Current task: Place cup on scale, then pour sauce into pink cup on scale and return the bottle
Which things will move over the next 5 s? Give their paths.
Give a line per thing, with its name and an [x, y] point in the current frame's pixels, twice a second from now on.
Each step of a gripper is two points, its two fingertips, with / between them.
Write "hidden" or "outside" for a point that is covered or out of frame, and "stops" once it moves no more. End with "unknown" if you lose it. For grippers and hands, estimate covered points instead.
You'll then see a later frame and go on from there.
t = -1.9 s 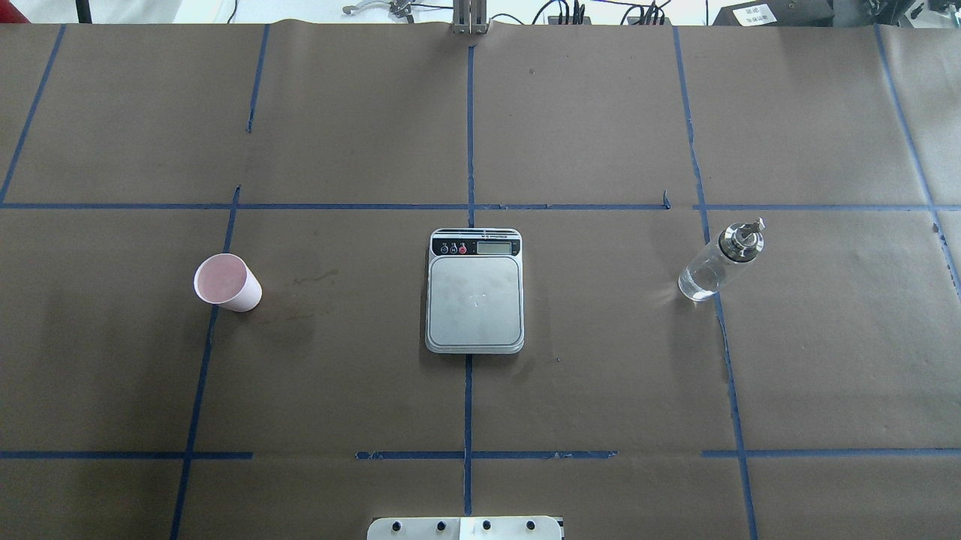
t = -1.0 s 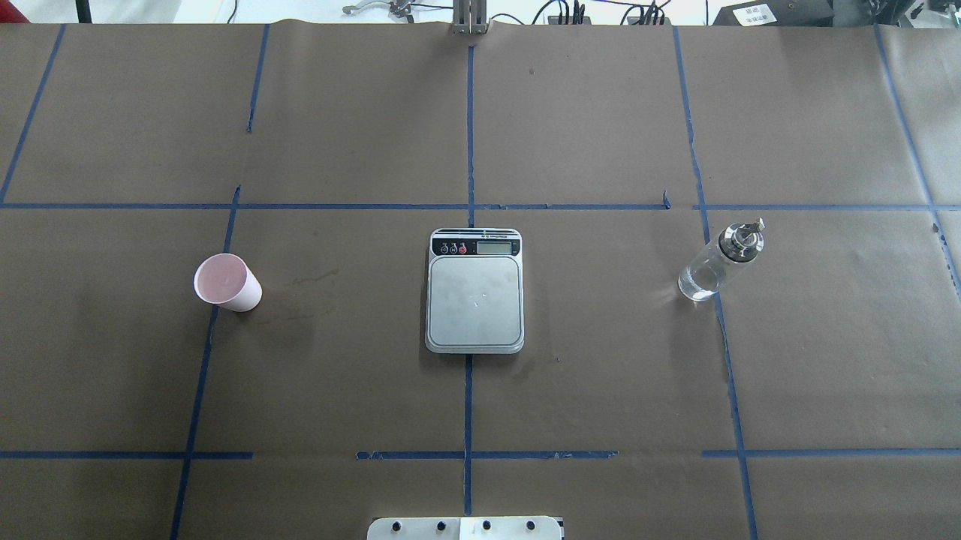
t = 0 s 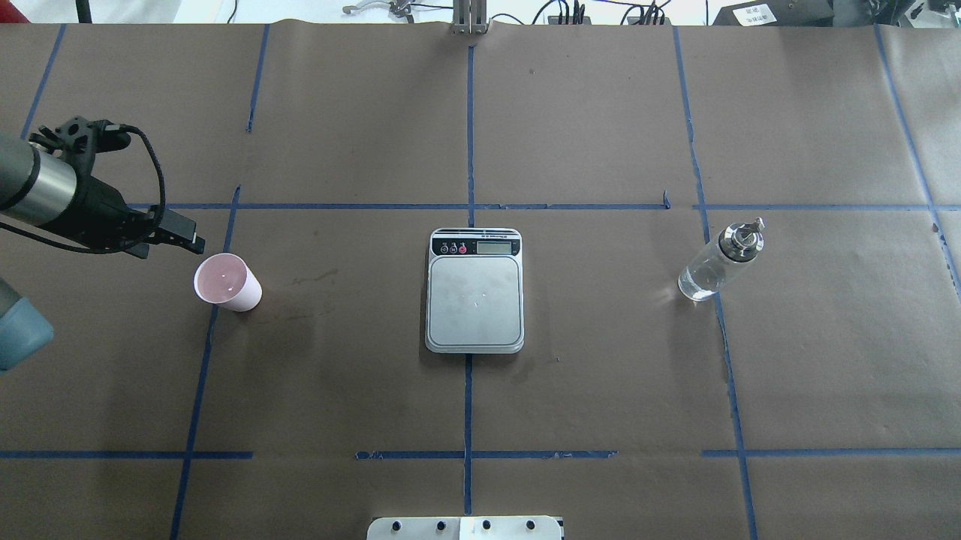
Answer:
pink plastic cup: [228, 282] [228, 282] [228, 282] [232, 277] [269, 255] [369, 242] [448, 262] [470, 278] stops
robot's left gripper: [154, 252]/[206, 249] [172, 267]/[223, 264] [184, 277]/[222, 275] [204, 279]/[206, 278] [237, 260]/[238, 260] [348, 239]/[349, 238] [425, 267]/[426, 266] [448, 282]/[450, 282] [447, 284]/[461, 281] [439, 259]/[479, 249] [360, 162]/[400, 146]
robot's right gripper: outside [951, 220]/outside [947, 221]/outside [945, 218]/outside [933, 214]/outside [893, 207]/[944, 212] [864, 211]/[914, 218] [858, 214]/[907, 221] [855, 216]/[904, 223] [814, 237]/[866, 246] [745, 298]/[797, 295]

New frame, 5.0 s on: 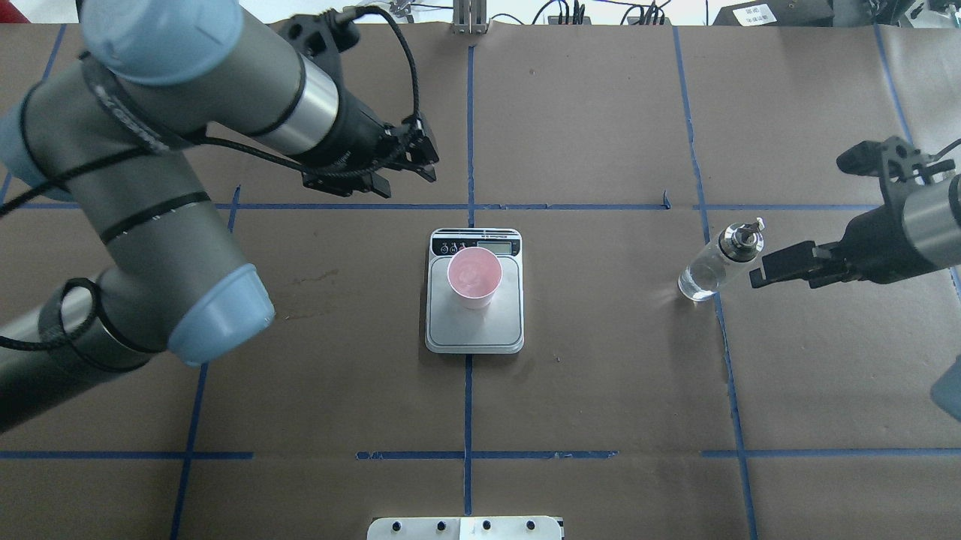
robot's left gripper: [360, 162]/[400, 146] [258, 123]/[298, 112] [167, 160]/[210, 160] [81, 174]/[125, 187] [70, 172]/[114, 186] [72, 169]/[117, 183] [73, 169]/[118, 183] [73, 169]/[118, 183] [72, 165]/[118, 180] stops
robot's right gripper: [745, 298]/[797, 295] [731, 312]/[785, 308] [697, 326]/[755, 323] [690, 324]/[748, 320] [677, 319]/[729, 317] [686, 305]/[742, 302] [690, 279]/[746, 278] [691, 265]/[749, 263] [689, 255]/[747, 253] [682, 256]/[739, 253] [688, 252]/[732, 249]

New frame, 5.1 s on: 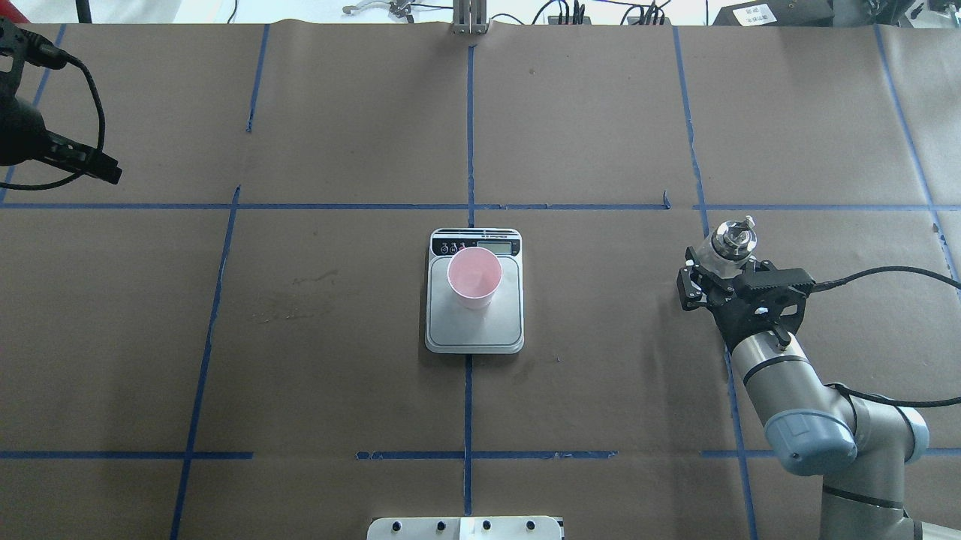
clear glass bottle with metal spout: [716, 260] [712, 253] [655, 250] [608, 248] [592, 251] [598, 266] [598, 273] [599, 266] [598, 258] [597, 252] [596, 246]
robot's right gripper: [689, 250]/[729, 247] [680, 240]/[722, 232] [644, 237]/[690, 226] [588, 248]/[632, 232] [573, 249]/[610, 226] [585, 268]/[608, 236] [590, 284]/[605, 248] [587, 274]/[597, 236] [595, 271]/[600, 231] [597, 266]/[597, 225] [594, 258]/[591, 217]

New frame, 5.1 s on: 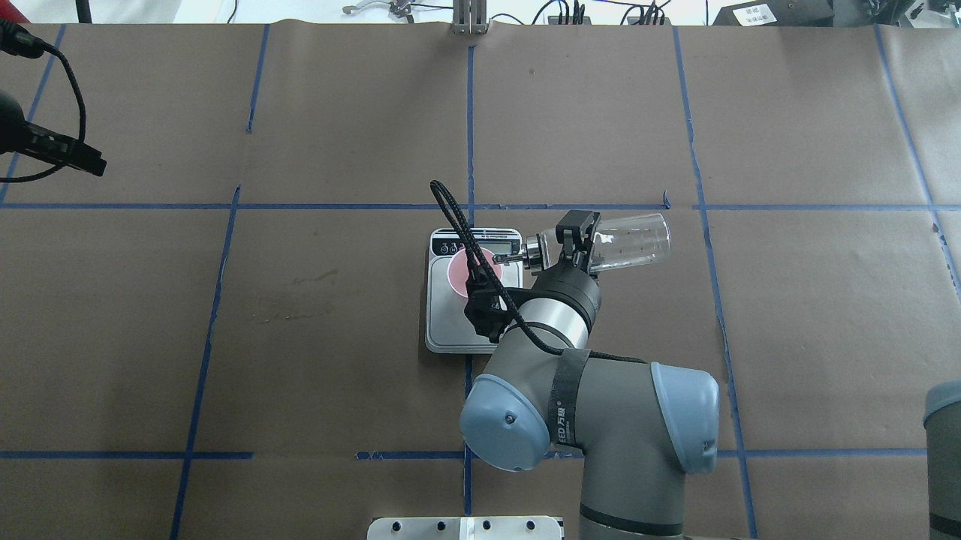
clear glass bottle with metal spout: [596, 245] [600, 238] [603, 233] [606, 231] [605, 231] [600, 236] [599, 243] [626, 241] [668, 240] [700, 252] [713, 257]
robot's right gripper: [595, 255]/[592, 214] [601, 248]/[594, 207] [602, 246]/[595, 205] [606, 244]/[599, 203] [606, 243]/[601, 202] [593, 240]/[607, 202] [573, 247]/[611, 225] [591, 237]/[639, 235] [648, 228]/[695, 233] [676, 237]/[719, 244] [696, 240]/[738, 248]

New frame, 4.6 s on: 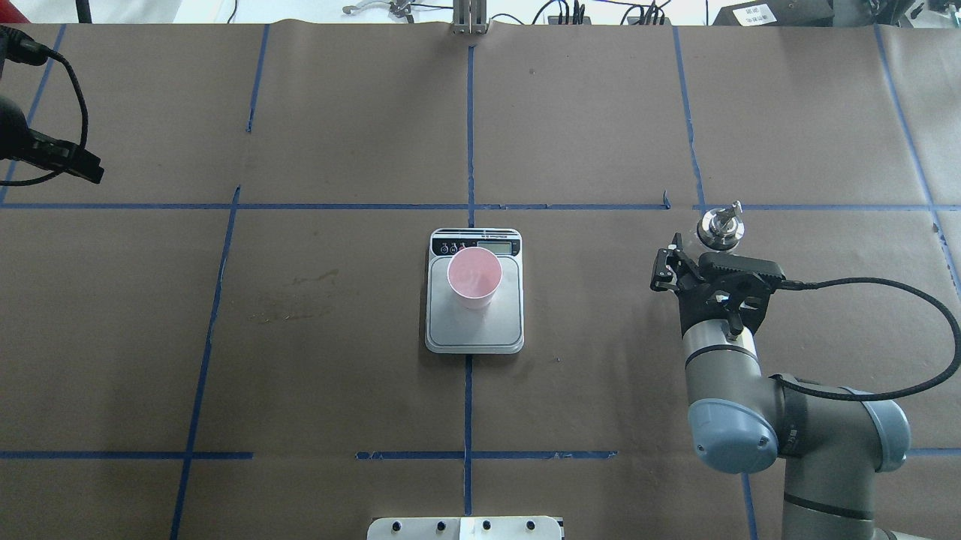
clear glass bottle with metal spout: [704, 253] [715, 257] [722, 261] [719, 266] [718, 270] stops
robot's right gripper: [678, 238]/[720, 245] [699, 239]/[741, 247] [702, 241]/[743, 250] [698, 246]/[739, 255] [696, 250]/[737, 259] [696, 251]/[737, 260] [695, 253]/[738, 262] [684, 262]/[743, 274] [683, 295]/[743, 302] [709, 326]/[772, 331] [776, 338]/[837, 340]

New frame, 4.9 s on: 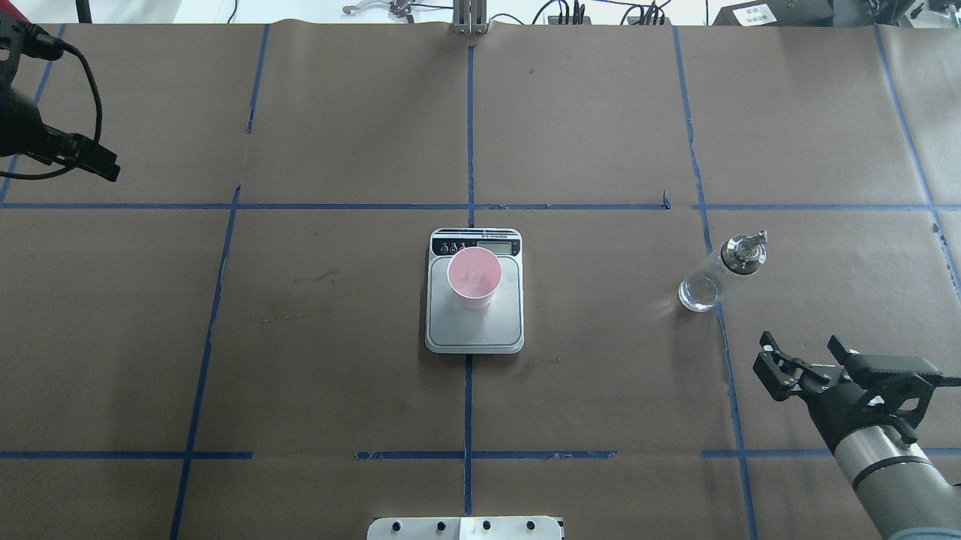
robot's left gripper: [53, 157]/[112, 173] [54, 158]/[113, 174] [43, 152]/[103, 170] outside/[33, 139] outside outside outside outside outside outside outside
robot's right gripper: [760, 335]/[823, 339] [806, 323]/[866, 320] [833, 242]/[893, 235] [888, 175]/[951, 161] outside outside outside outside outside outside outside

